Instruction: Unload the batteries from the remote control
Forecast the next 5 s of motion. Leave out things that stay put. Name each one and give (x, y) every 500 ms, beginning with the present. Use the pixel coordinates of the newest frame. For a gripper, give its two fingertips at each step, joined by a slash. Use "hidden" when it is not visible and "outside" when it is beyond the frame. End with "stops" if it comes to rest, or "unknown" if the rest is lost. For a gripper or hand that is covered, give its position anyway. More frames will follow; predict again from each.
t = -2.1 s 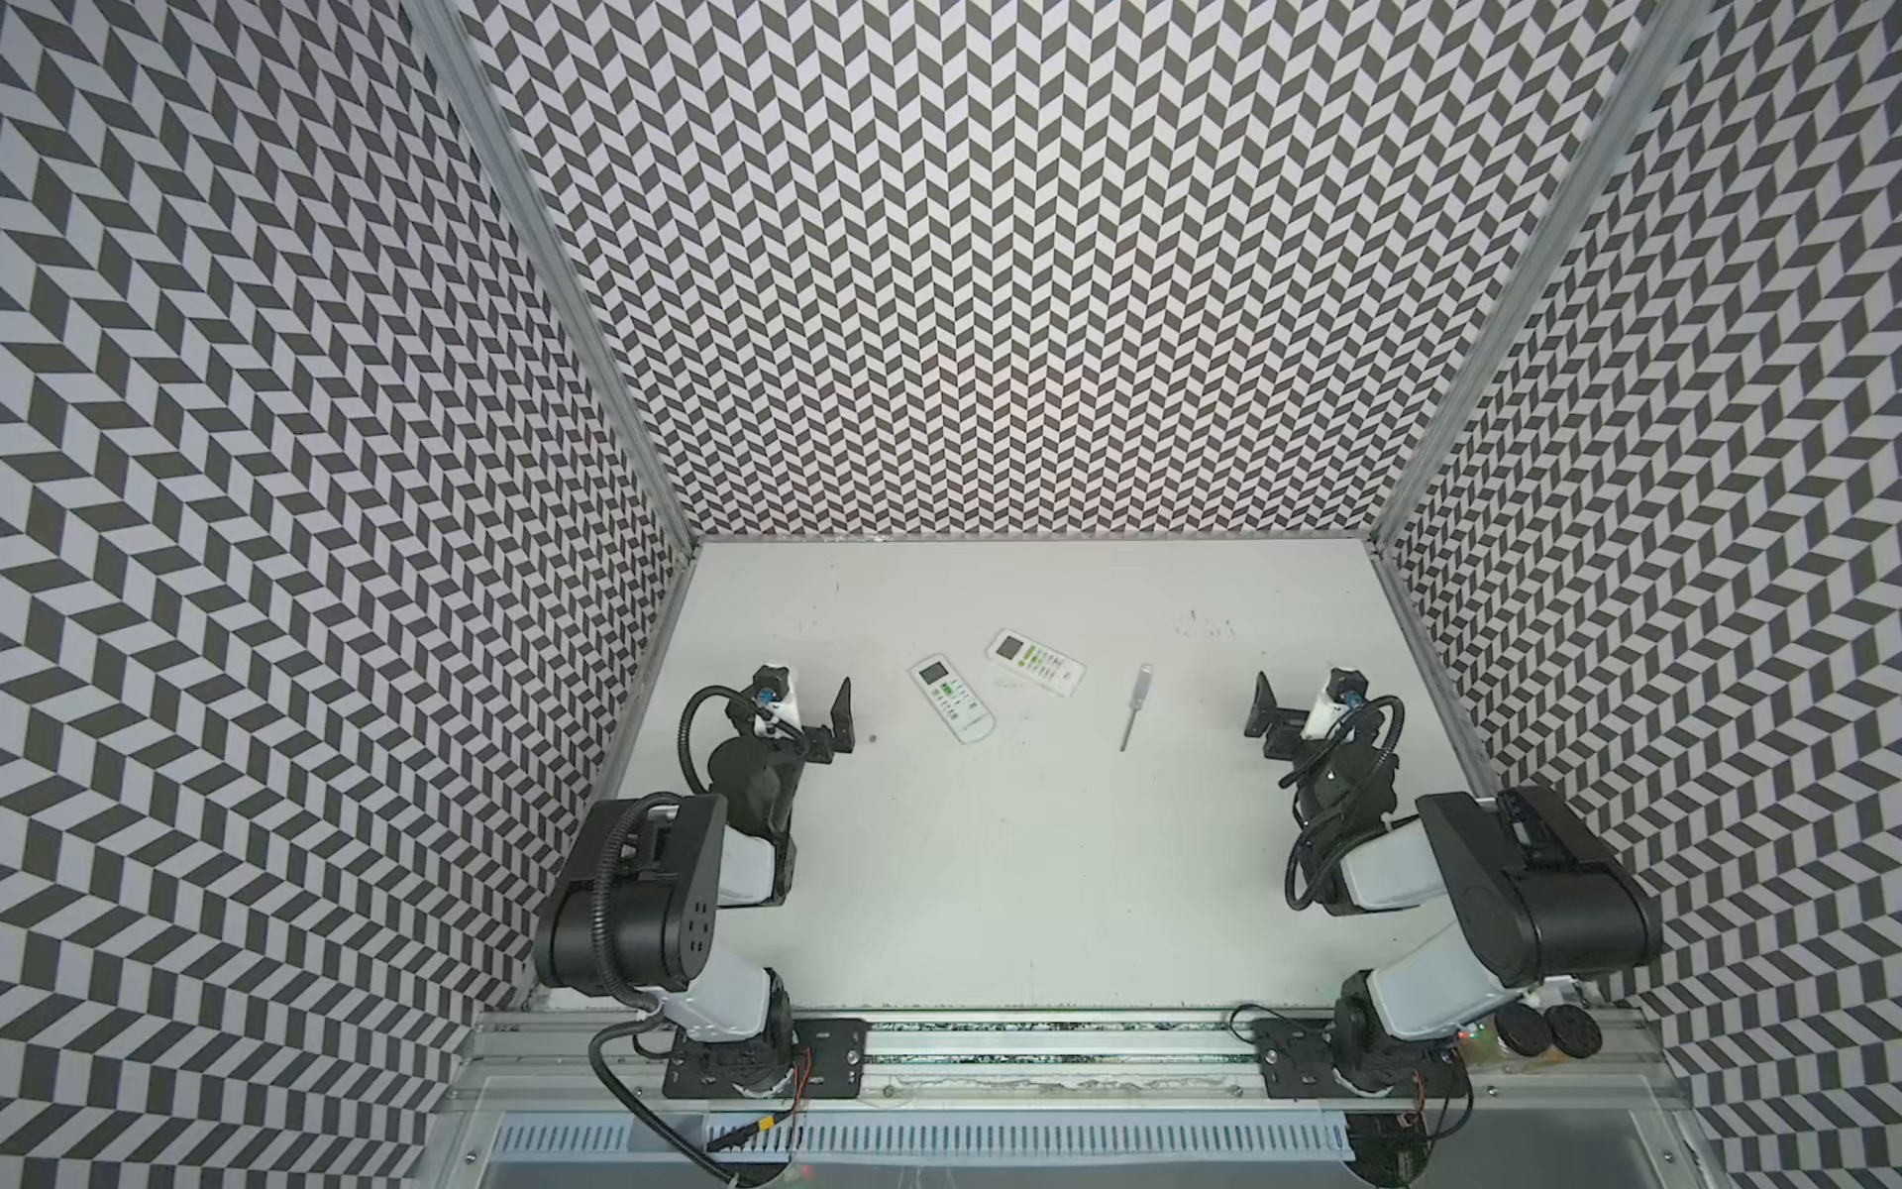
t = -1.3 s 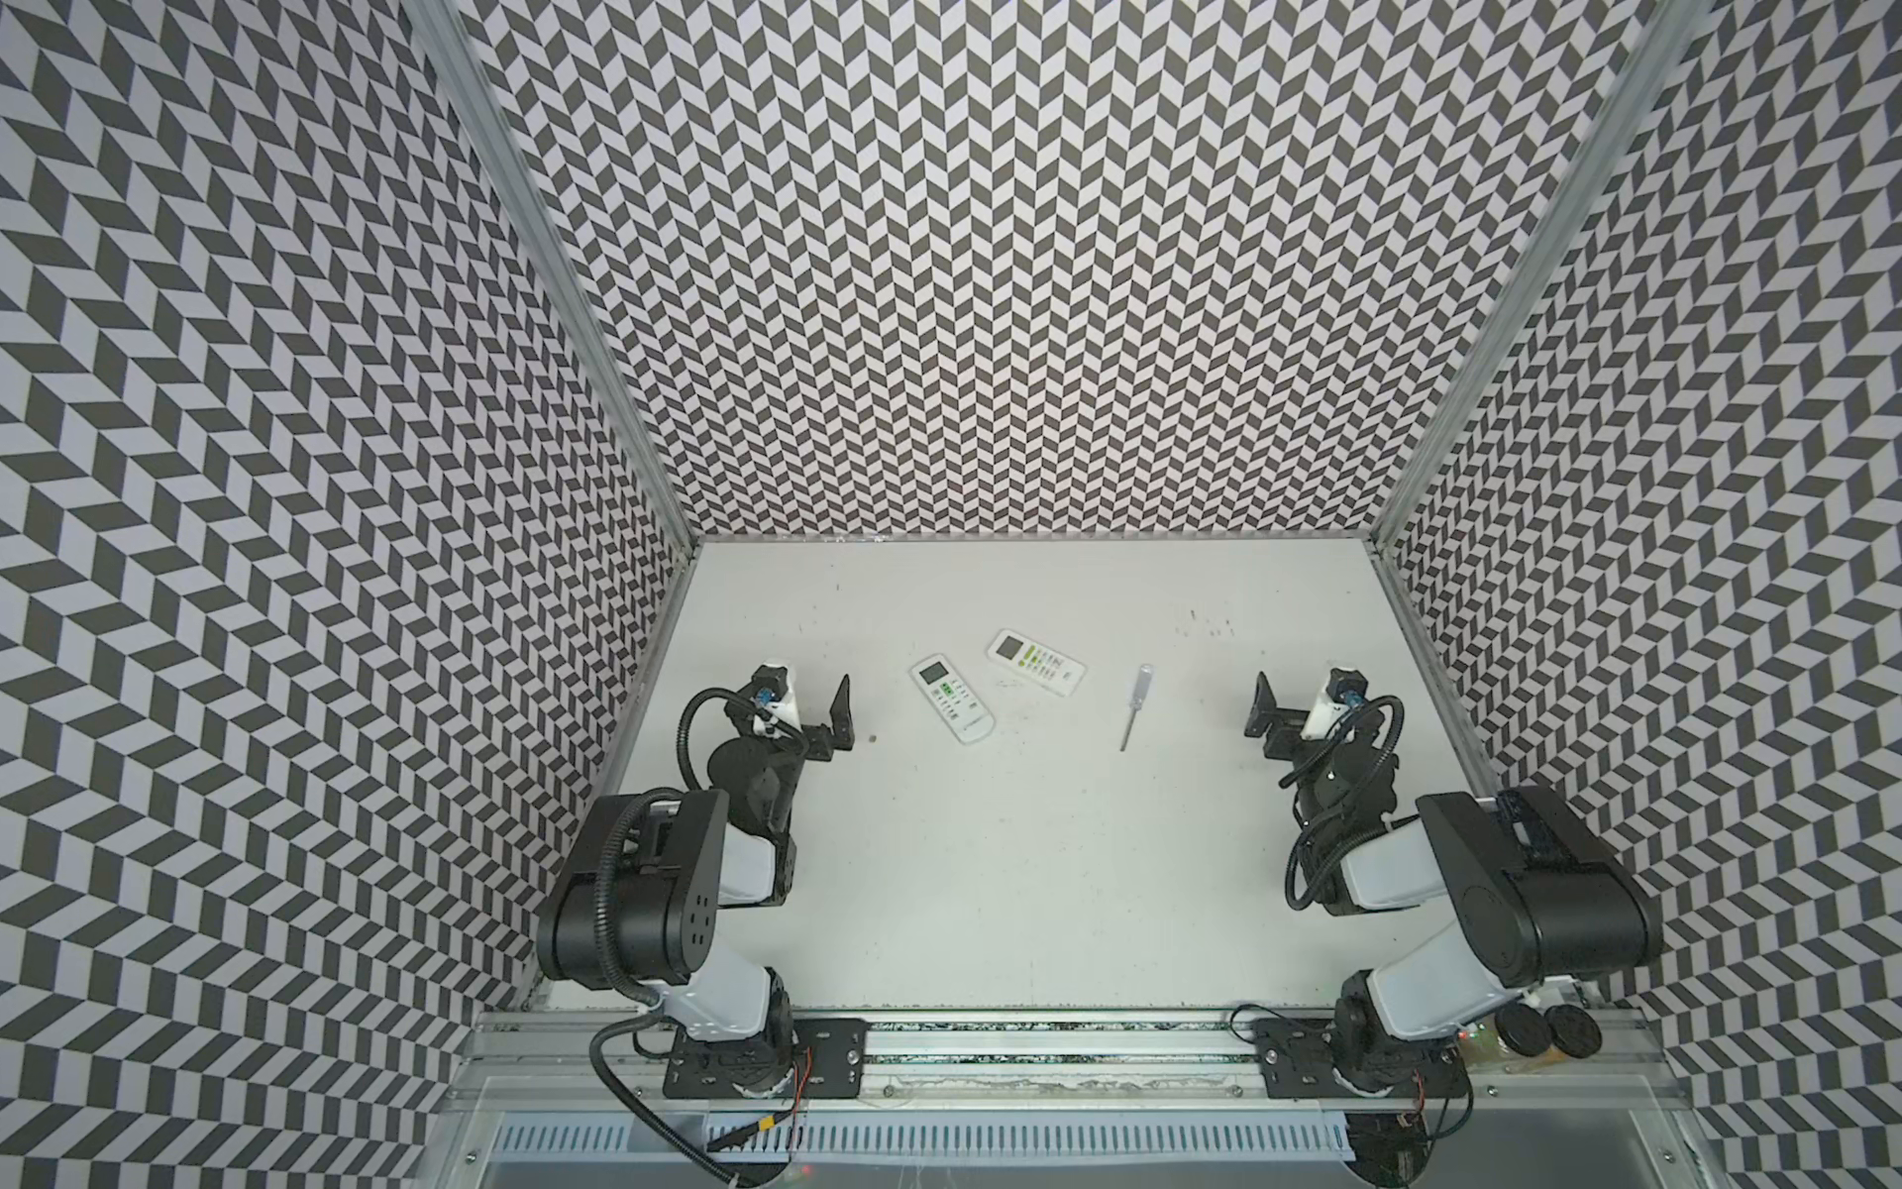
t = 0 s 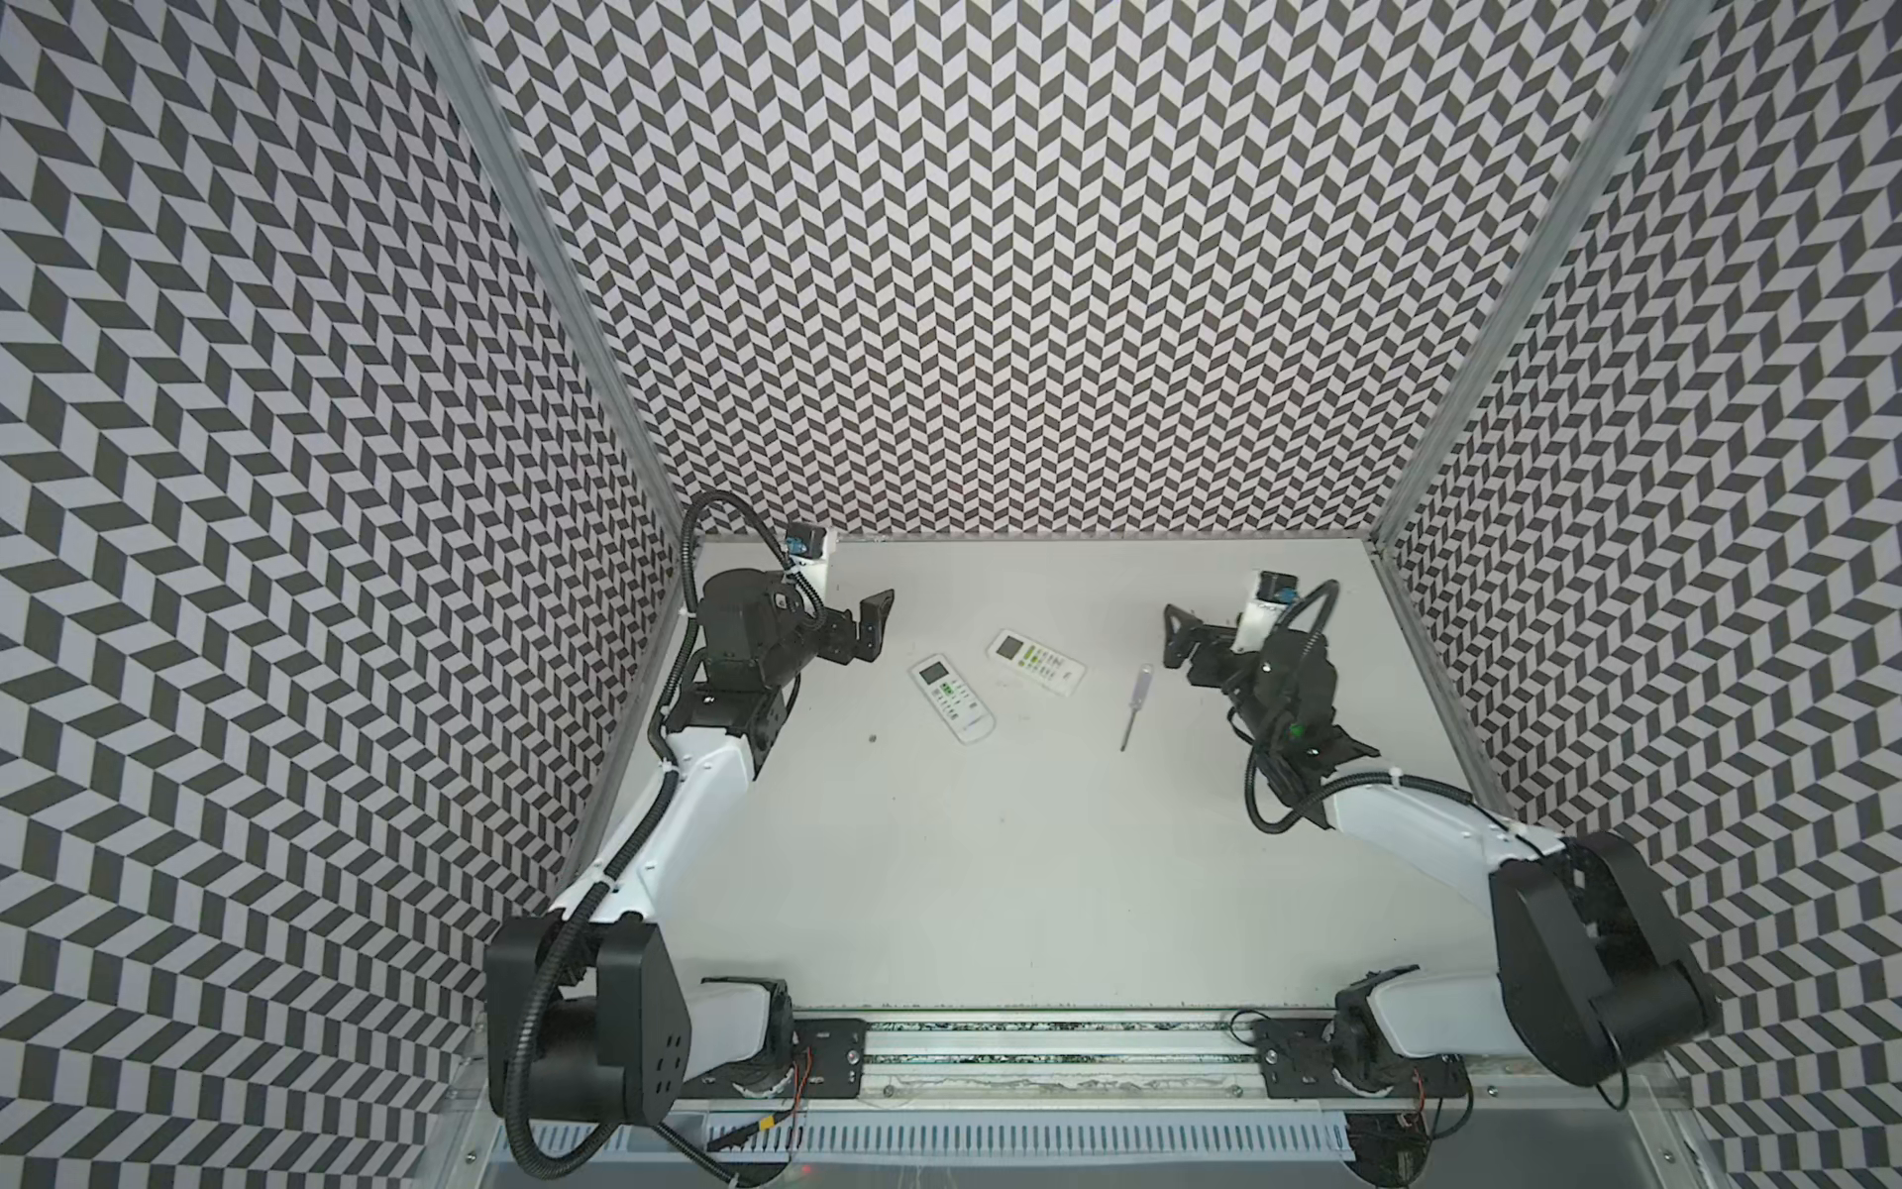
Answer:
white remote control with green buttons: (951, 699) (951, 699) (951, 699) (951, 699) (948, 702) (975, 716) (1002, 710) (1019, 708) (1025, 716) (1007, 728) (1016, 758)
robot's left gripper: (815, 573)/(887, 593) (803, 643)/(871, 651) (804, 641)/(871, 651) (807, 635)/(875, 649) (812, 613)/(882, 637) (820, 556)/(890, 605) (876, 510)/(916, 595) (927, 631)/(918, 705) (953, 704)/(935, 755) (956, 714)/(938, 766) (964, 721)/(946, 771)
robot's right gripper: (1168, 608)/(1234, 617) (993, 733)/(1052, 705) (942, 741)/(999, 708) (936, 722)/(989, 690) (936, 712)/(970, 690) (966, 734)/(996, 710) (998, 733)/(1027, 707) (1021, 750)/(1042, 718) (1037, 748)/(1043, 705) (1017, 763)/(1019, 719) (1026, 791)/(1030, 747)

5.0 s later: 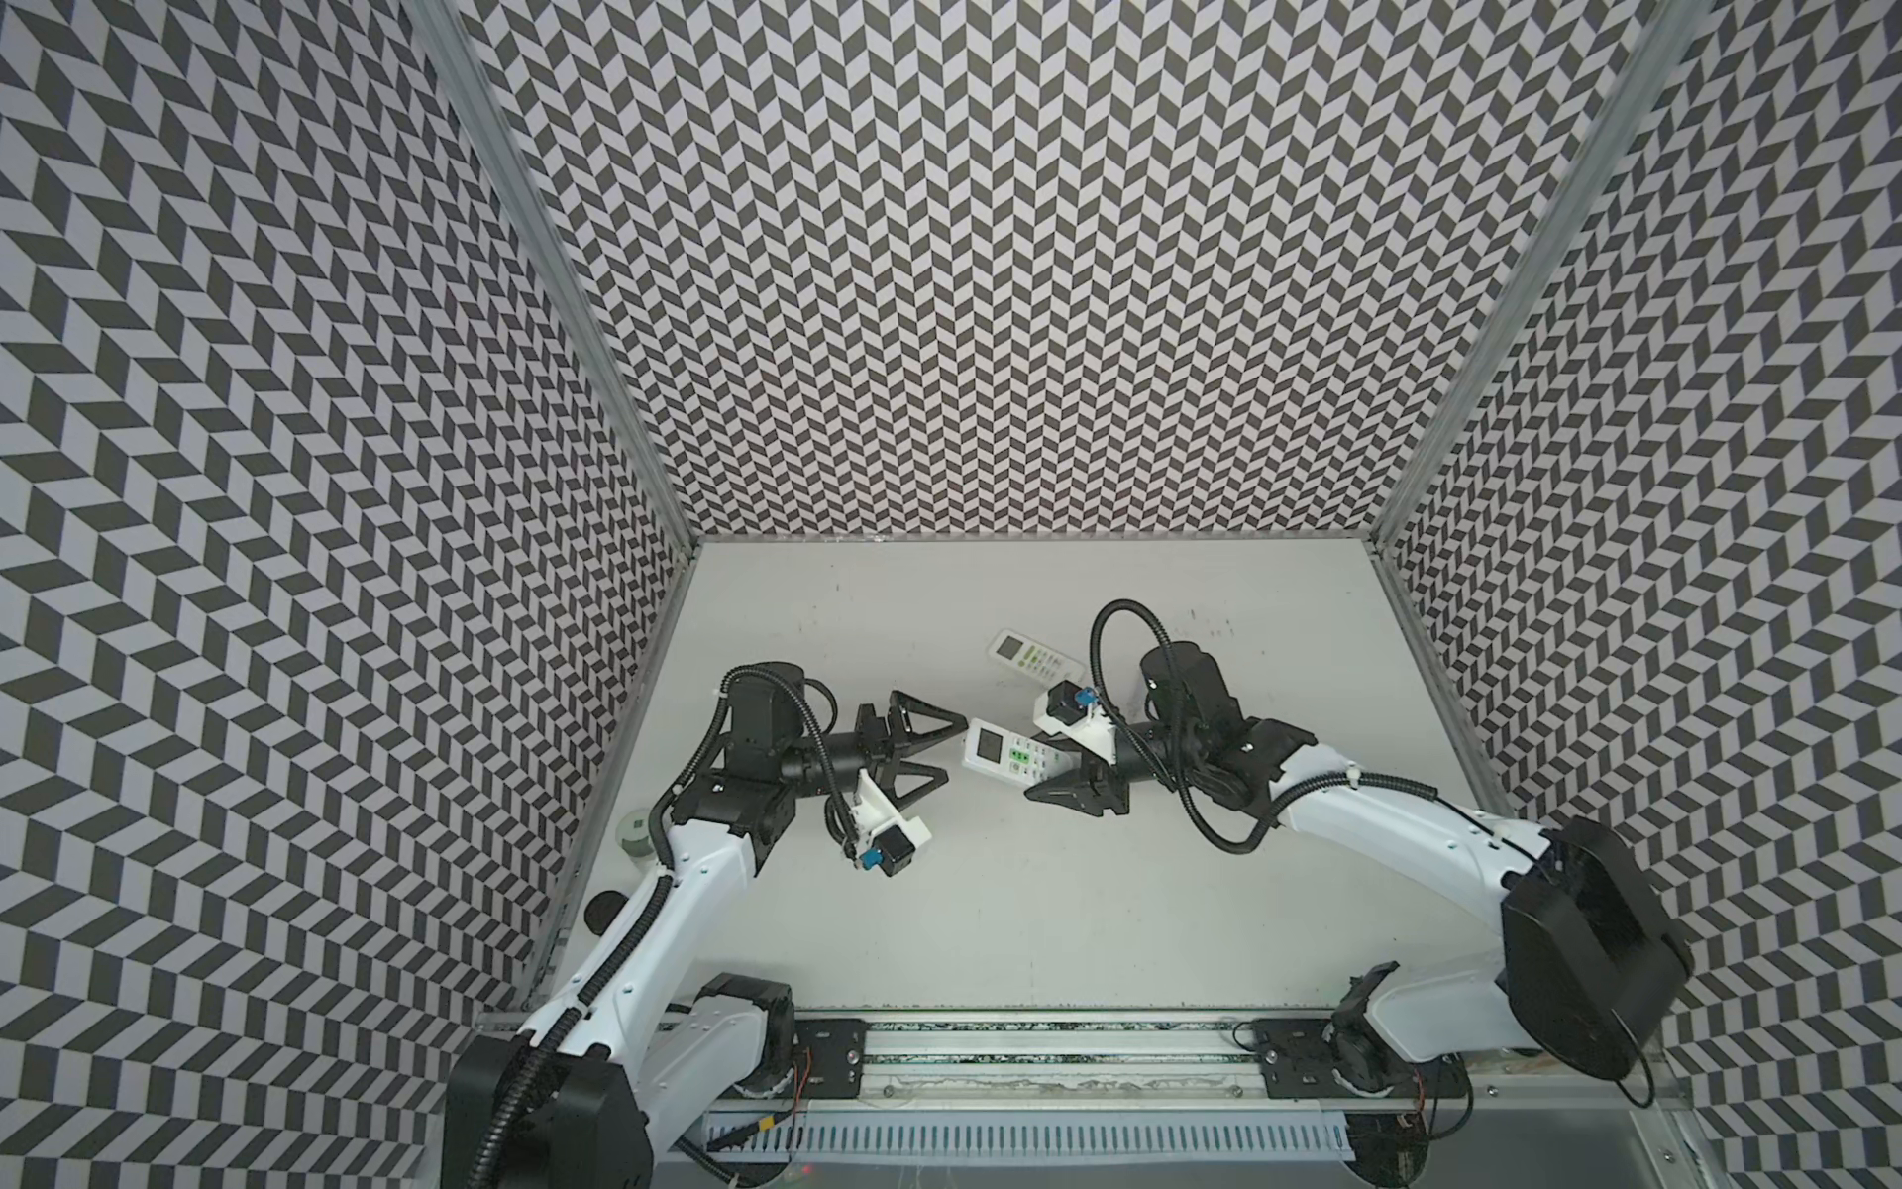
white remote control with green buttons: (1016, 758) (988, 775) (984, 773) (987, 751) (981, 719) (975, 687) (965, 709) (969, 728) stops
white battery cover: hidden hidden hidden hidden hidden (1013, 681) (1004, 701) (1007, 722) stops
robot's left gripper: (964, 721)/(946, 771) (966, 751)/(954, 780) (967, 760)/(964, 768) (961, 705)/(957, 713) (949, 614)/(953, 627) (946, 702)/(952, 707) (938, 726)/(944, 728) (945, 751)/(951, 754) stops
robot's right gripper: (1026, 791)/(1030, 747) (993, 811)/(991, 766) (999, 811)/(999, 765) (1044, 778)/(1072, 696) (1089, 706)/(1147, 649) (1064, 718)/(1110, 678) (1039, 733)/(1076, 705) (1012, 727)/(1033, 707) (1006, 735)/(1018, 722) stops

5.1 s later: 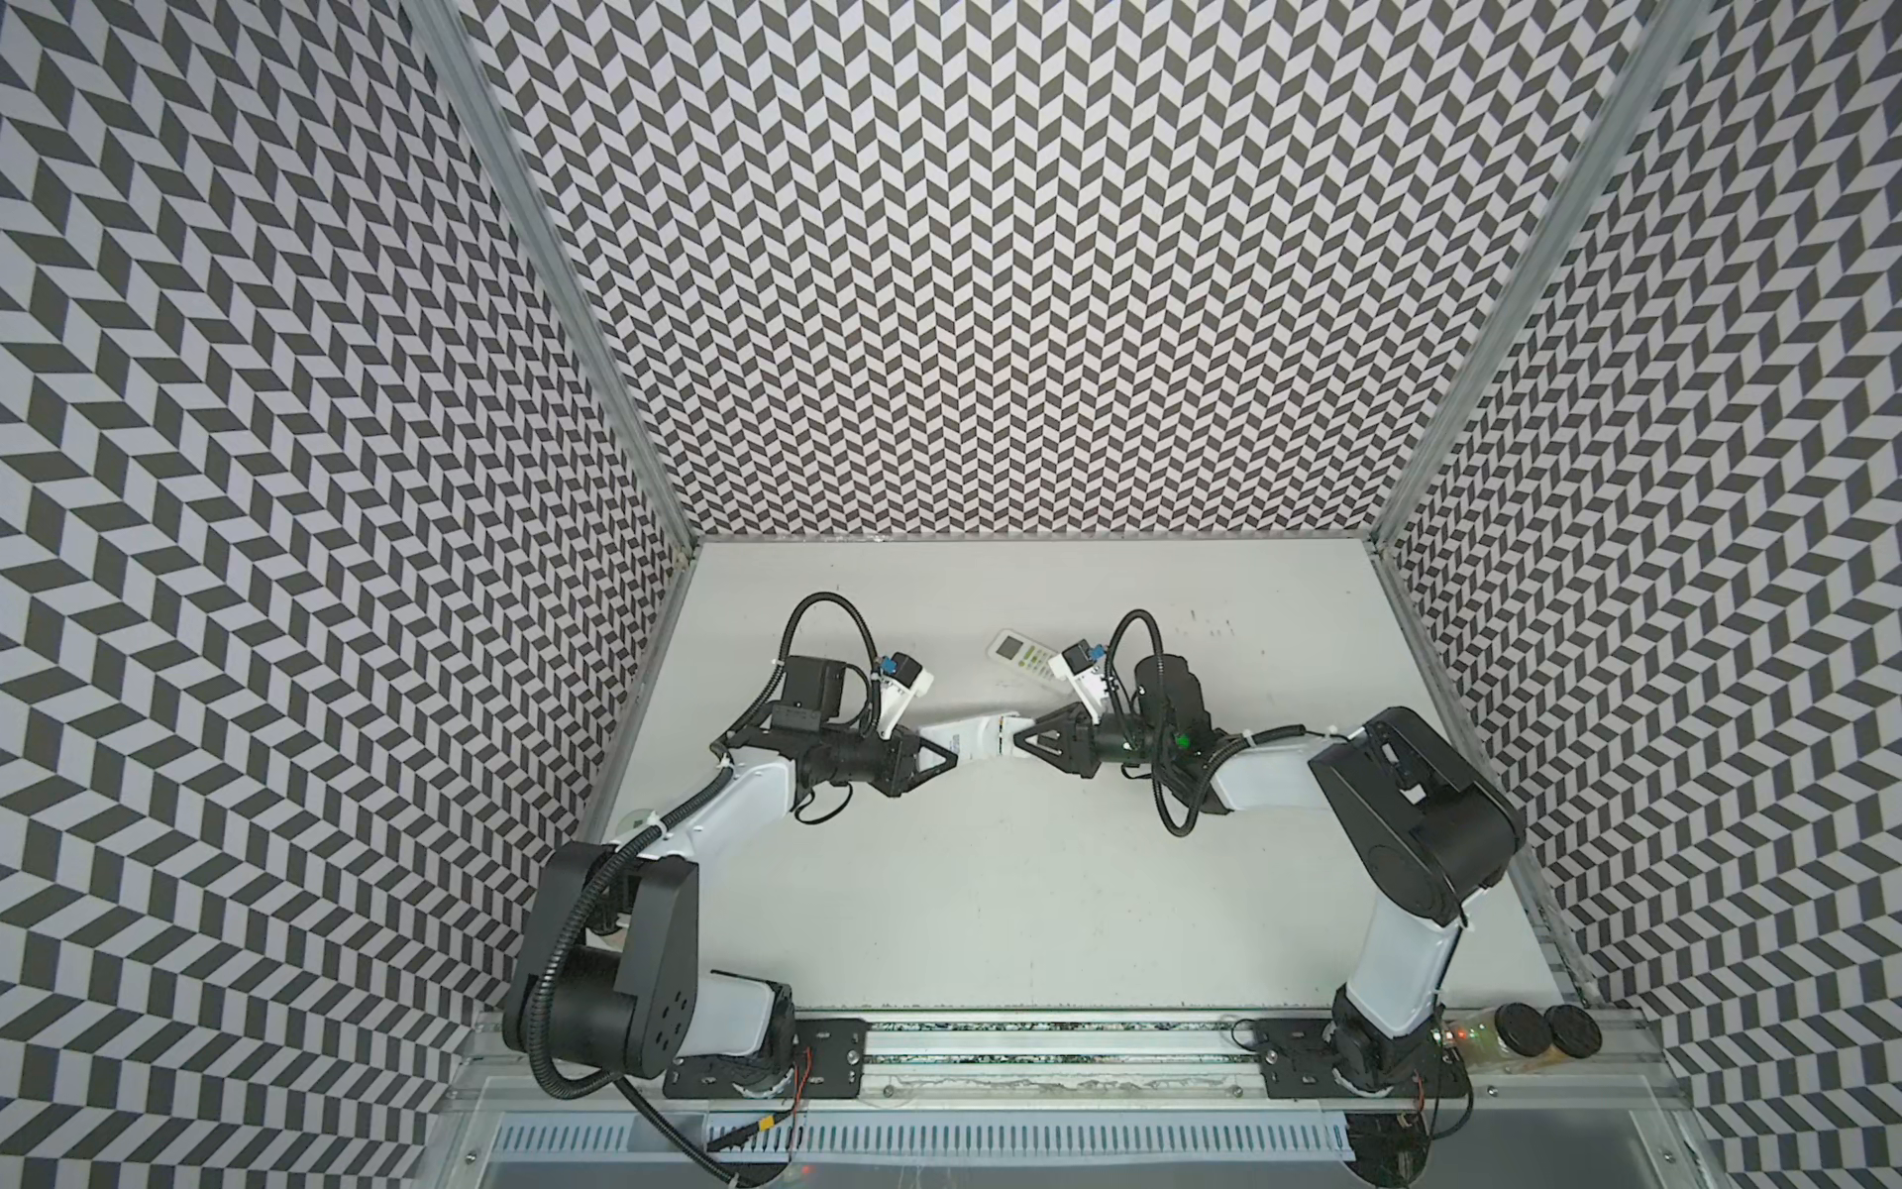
white remote control with green buttons: (972, 737) (969, 737) (981, 753) (1000, 773) (1011, 772) (1013, 764) stops
white battery cover: (1016, 731) (1016, 740) (1068, 709) hidden hidden hidden hidden hidden hidden hidden hidden
robot's left gripper: (948, 757)/(954, 760) (945, 757)/(951, 760) (955, 765)/(961, 768) (981, 793)/(987, 795) (989, 786)/(995, 788) (992, 782)/(998, 784) (995, 776)/(1000, 778) (964, 771)/(989, 775) (933, 743)/(984, 762) (936, 749)/(988, 789) (943, 753)/(991, 803)
robot's right gripper: (1014, 739)/(1020, 731) (1009, 749)/(1010, 746) (1046, 720)/(1049, 717) (1156, 678)/(1162, 677) (1229, 693)/(1235, 693) (1225, 704)/(1239, 704) (1208, 694)/(1235, 694) (1158, 706)/(1187, 706) (1132, 684)/(1165, 686) stops

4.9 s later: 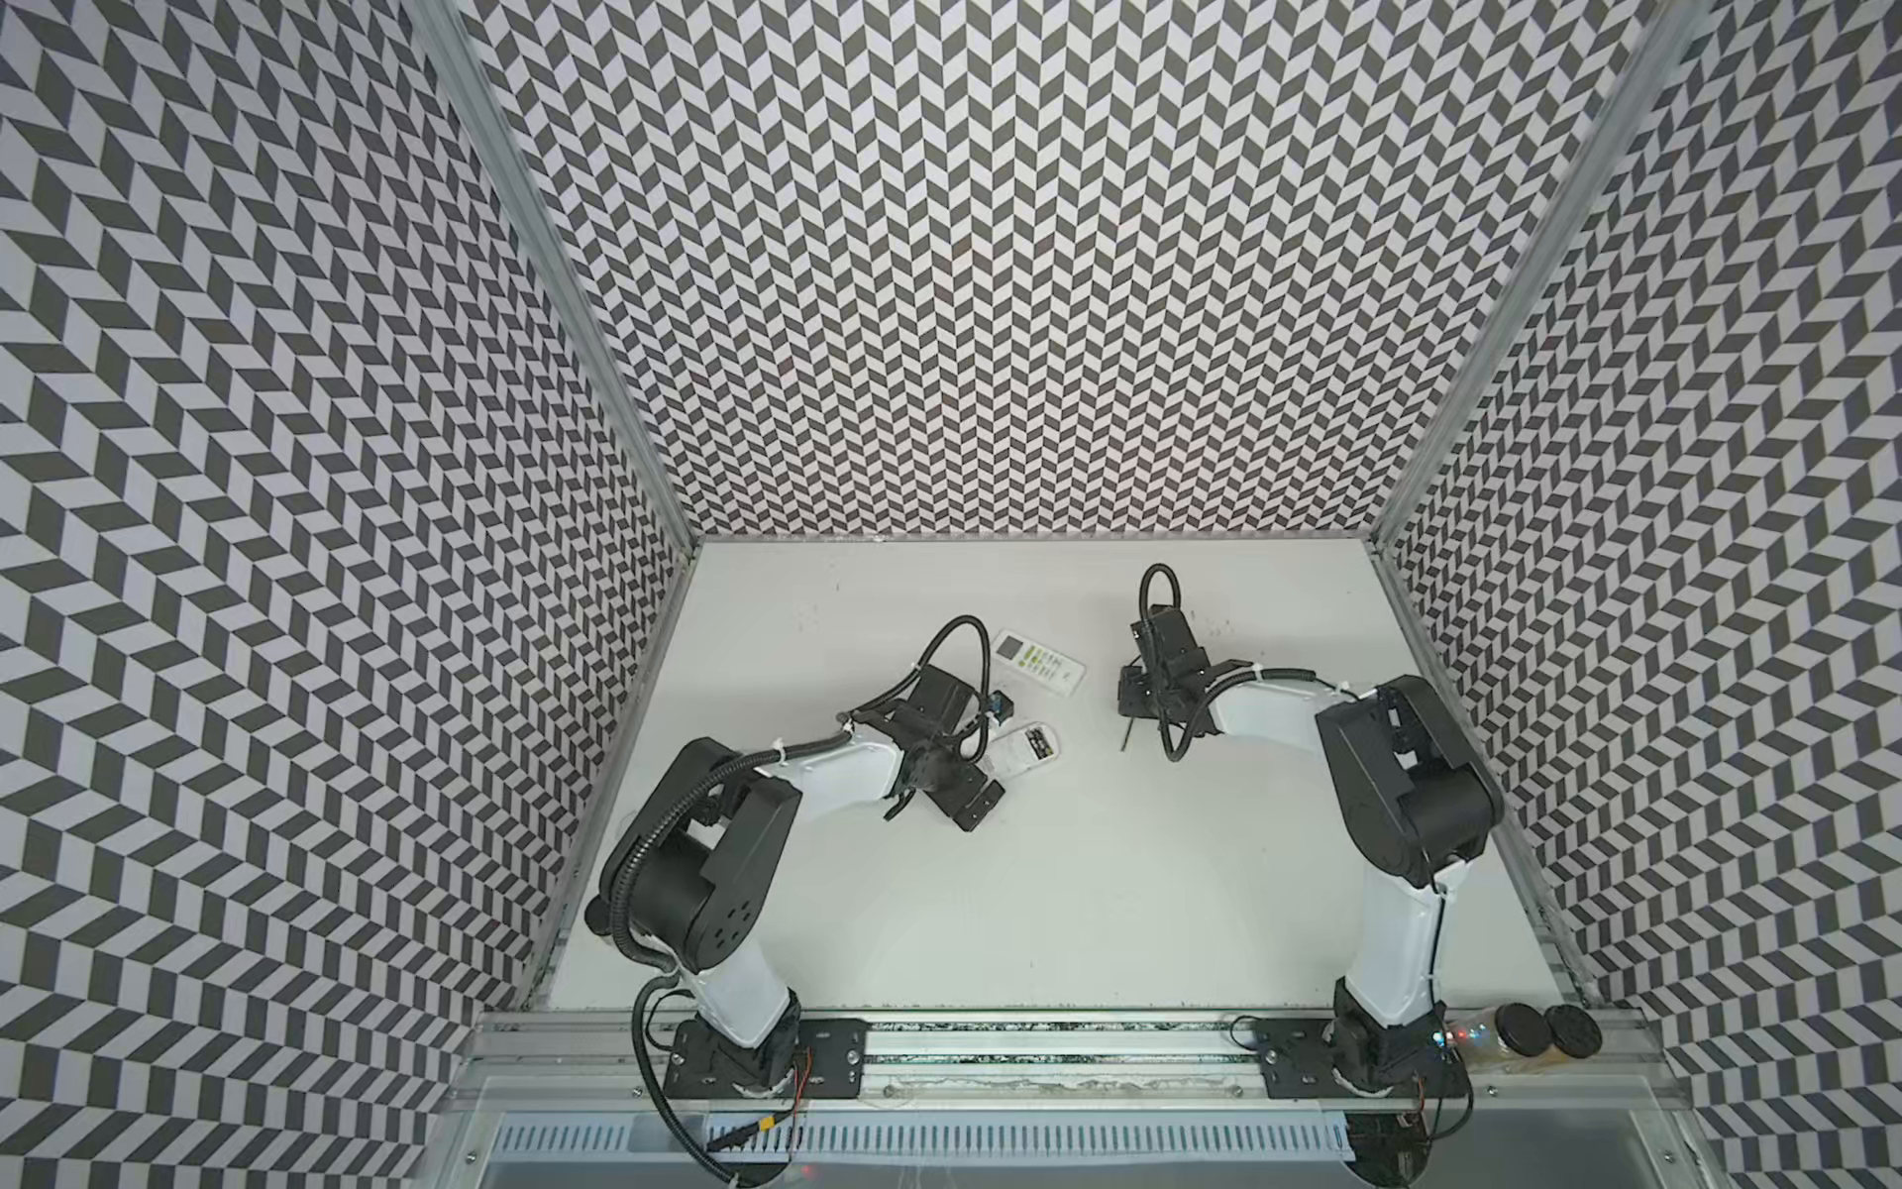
clear-handled screwdriver: (1135, 704) (1141, 707) (1153, 699) (1176, 655) (1197, 602) (1206, 595) (1211, 597) (1213, 597) (1201, 594) (1186, 589) (1174, 584)
robot's left gripper: (945, 754)/(992, 803) (930, 735)/(978, 786) (927, 718)/(976, 769) (985, 559)/(1044, 607) (1035, 534)/(1091, 562) (1107, 594)/(1149, 605) (1142, 630)/(1170, 635) (1170, 655)/(1198, 655) (1182, 651)/(1199, 651) (1148, 656)/(1171, 659) (1157, 648)/(1180, 657)
robot's right gripper: (1129, 689)/(1154, 691) (1136, 689)/(1149, 690) (1143, 688)/(1153, 689) (1182, 618)/(1191, 623) (1205, 570)/(1207, 576) (1223, 570)/(1221, 577) (1230, 578)/(1229, 585) (1226, 578)/(1225, 585) (1216, 568)/(1216, 575) (1210, 547)/(1211, 553) (1180, 554)/(1182, 559)

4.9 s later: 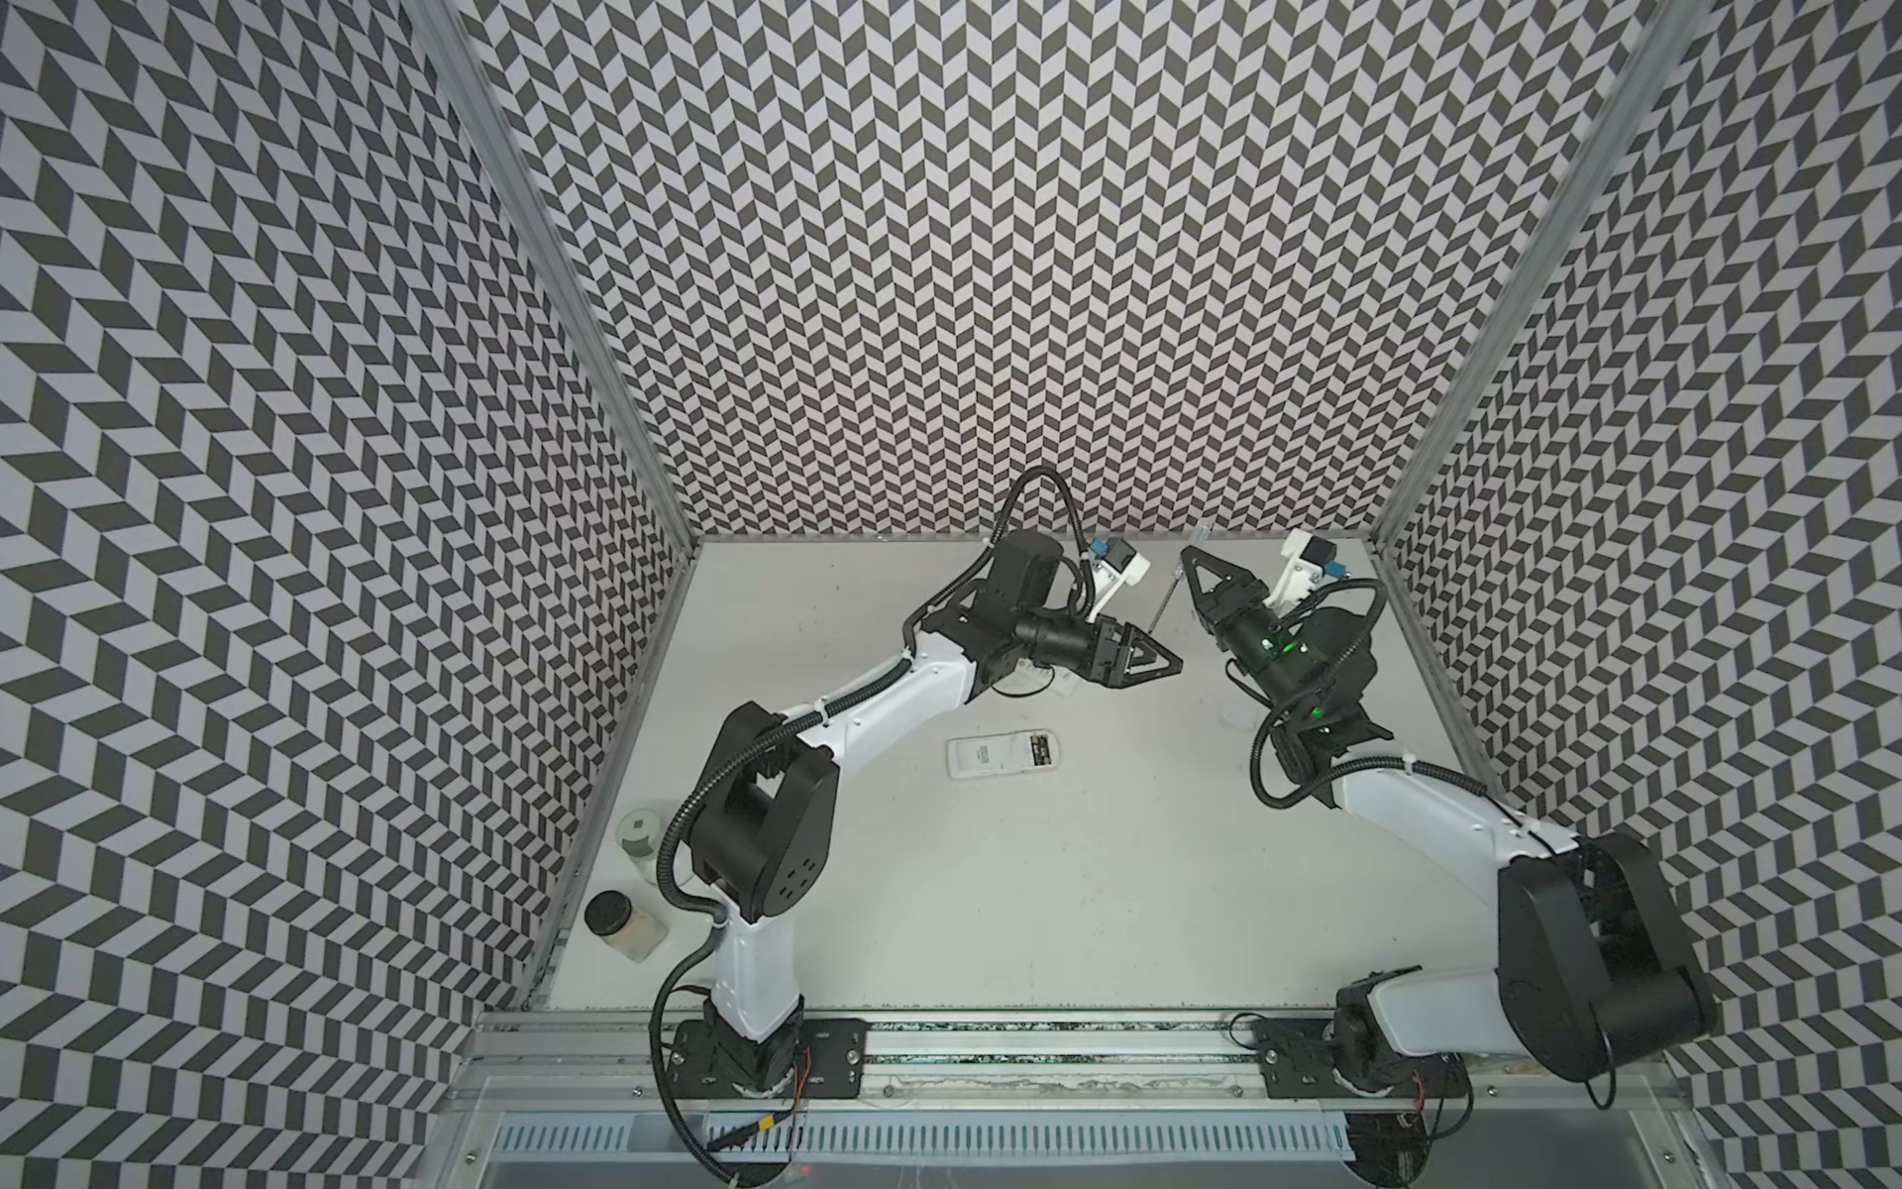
clear-handled screwdriver: (1174, 586) (1173, 582) (1161, 595) (1126, 622) (1094, 686) (1092, 715) (1096, 724) stops
robot's left gripper: (1155, 652)/(1179, 662) (1172, 643)/(1174, 643) (1142, 650)/(1143, 651) (1076, 655)/(1077, 657) (1021, 693)/(1021, 696) (1034, 718)/(1033, 721) (1040, 721)/(1039, 724) (1043, 730)/(1042, 732) stops
robot's right gripper: (1185, 551)/(1187, 556) (1176, 555)/(1179, 559) (1187, 566)/(1201, 575) (1189, 603)/(1227, 589) (1141, 703)/(1172, 658) (1095, 748)/(1111, 705) (1086, 749)/(1095, 719) (1082, 746)/(1089, 722) (1084, 750)/(1099, 706) (1082, 756)/(1090, 726) (1083, 743)/(1086, 729)

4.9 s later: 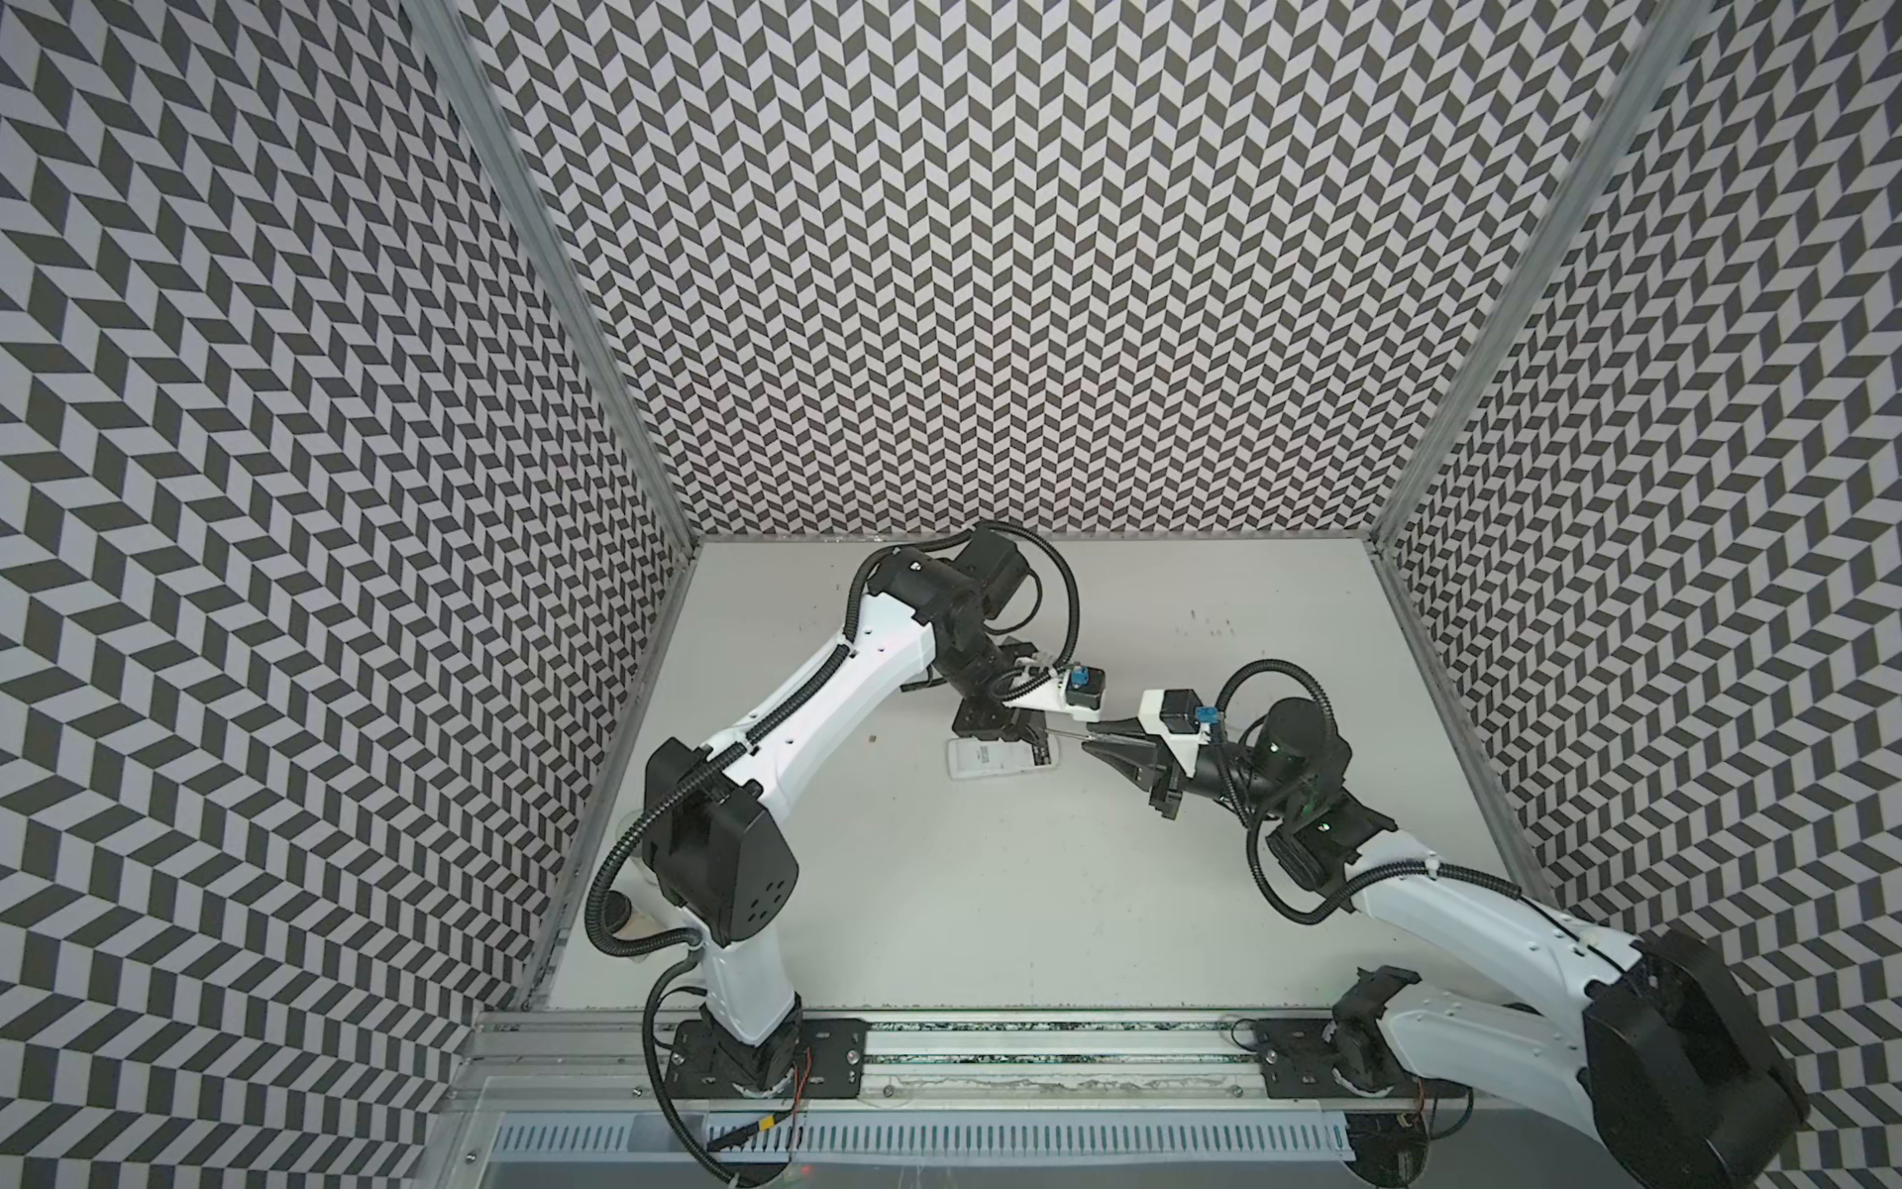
clear-handled screwdriver: (1097, 731) (1088, 731) (1103, 734) (1103, 731) (1103, 731) (1105, 721) (1134, 720) (1168, 719) stops
robot's left gripper: (1044, 738)/(1043, 741) (1039, 704)/(1028, 748) (1061, 696)/(1051, 736) (1073, 714)/(1067, 736) (1071, 728)/(1070, 730) (1075, 714)/(1068, 743) (1028, 690)/(1028, 743) (1016, 696)/(1023, 760) (1029, 707)/(1035, 760) (1027, 732)/(1034, 789) (1026, 726)/(1032, 783)
robot's right gripper: (1082, 744)/(1086, 730) (1093, 737)/(1097, 725) (1085, 737)/(1088, 726) (1085, 732)/(1087, 721) (1083, 739)/(1089, 716) (1085, 734)/(1089, 723) (1130, 725)/(1137, 717) (1157, 720)/(1166, 715) stops

